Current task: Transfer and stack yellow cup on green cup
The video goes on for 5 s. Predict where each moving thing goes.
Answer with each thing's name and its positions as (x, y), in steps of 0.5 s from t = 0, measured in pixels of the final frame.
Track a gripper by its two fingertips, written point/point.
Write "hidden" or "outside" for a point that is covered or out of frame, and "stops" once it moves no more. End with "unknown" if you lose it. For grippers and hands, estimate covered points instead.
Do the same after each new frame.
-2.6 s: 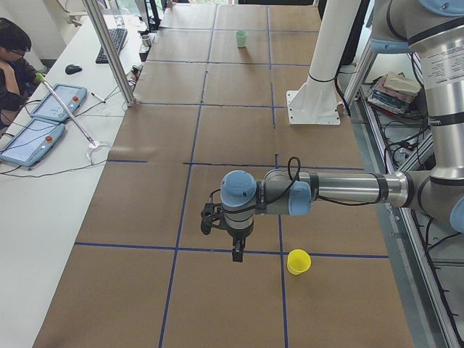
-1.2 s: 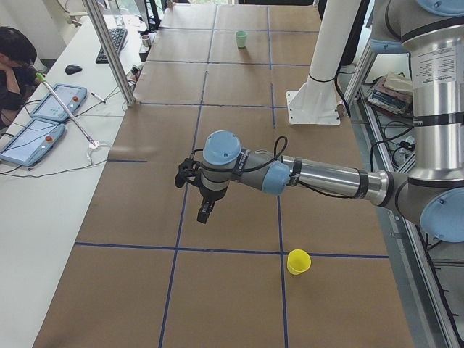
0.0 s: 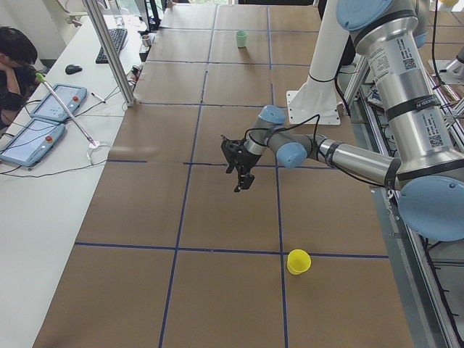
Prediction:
yellow cup: (299, 262) (299, 262) (299, 262) (299, 262) (299, 262) (299, 262) (299, 262) (299, 264) (300, 266) (291, 271) (279, 278)
robot's left gripper: (236, 192)/(228, 175) (254, 209)/(237, 197) (278, 220)/(255, 214) (304, 226)/(281, 222) (308, 247)/(284, 244) (308, 260)/(285, 257) (309, 267)/(285, 264) (309, 273)/(285, 270) (309, 279)/(286, 275) (305, 281)/(287, 277) (298, 290)/(280, 286)

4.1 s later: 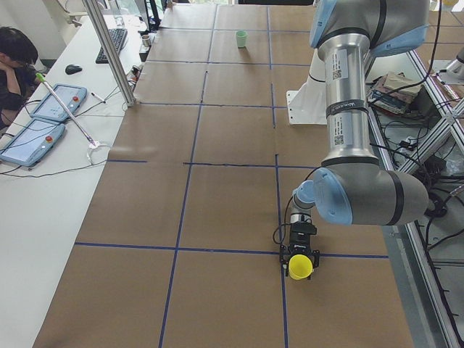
yellow cup: (300, 267) (288, 273) (276, 279) (257, 287) (222, 292) (191, 267) (159, 214) (148, 158) (158, 130) (168, 102) (179, 88)
robot's left gripper: (308, 279)/(287, 276) (305, 282)/(287, 279) (294, 293)/(275, 288) (265, 304)/(246, 296) (228, 316)/(211, 305) (186, 297)/(176, 280) (162, 232)/(161, 213) (132, 156)/(136, 140) (133, 131)/(139, 117) (158, 111)/(161, 101) (186, 91)/(189, 84)
robot's right gripper: (246, 5)/outside (246, 5)/outside (246, 5)/outside (246, 5)/outside (246, 6)/outside (247, 6)/(246, 0) (247, 6)/(246, 0) (247, 6)/(246, 0) (244, 5)/outside (240, 6)/(239, 0) (228, 9)/(227, 4)

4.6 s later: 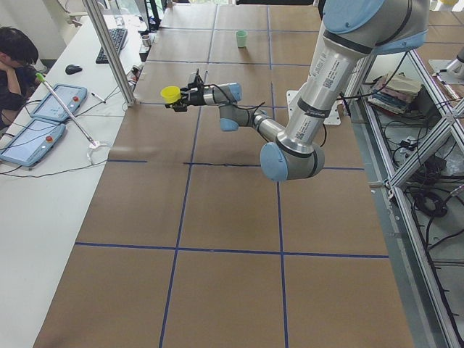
yellow cup: (170, 95) (182, 86) (194, 77) (206, 68) stops
robot's left gripper: (166, 106)/(169, 97) (192, 86)/(194, 79) (199, 77)/(201, 69) (202, 77)/(204, 70) stops
robot's right gripper: (238, 6)/(237, 1) (224, 11)/(224, 5) (214, 19)/(215, 15) (210, 29)/(211, 23) (199, 44)/(202, 37) (201, 56)/(204, 47) (203, 62)/(206, 53) (206, 66)/(208, 57) (207, 65)/(208, 63) stops

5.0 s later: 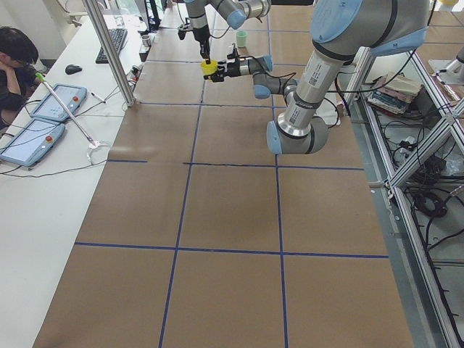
yellow cup: (210, 67) (201, 57) (193, 46) (185, 36) (193, 30) (203, 24) (223, 18) (231, 20) (237, 22) (238, 24) (240, 28)
robot's left gripper: (204, 78)/(206, 70) (204, 79)/(207, 70) (205, 83)/(207, 73) (205, 88)/(208, 79) (197, 84)/(200, 74) (169, 95)/(174, 85) (168, 122)/(174, 110) (188, 127)/(192, 115) (194, 124)/(198, 112) stops
robot's right gripper: (207, 64)/(208, 63) (208, 64)/(208, 64) (204, 59)/(204, 59) (186, 30)/(186, 30) (185, 24)/(185, 24) (201, 19)/(201, 19) (221, 14)/(221, 13) (234, 14)/(234, 14) (236, 18)/(236, 18) (237, 20)/(237, 19) (238, 23)/(238, 23)

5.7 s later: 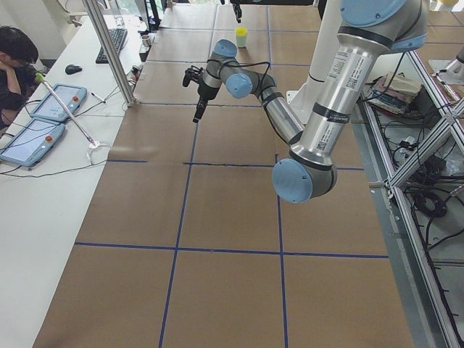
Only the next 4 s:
robot's left gripper: (195, 122)/(199, 110) (197, 125)/(202, 112) (192, 147)/(202, 133) (201, 192)/(212, 173) (222, 244)/(229, 221) (225, 256)/(231, 231) (228, 260)/(233, 235) stops
robot's right gripper: (239, 24)/(239, 23) (241, 21)/(238, 15) (244, 9)/(242, 3) (247, 6)/(245, 0) stops

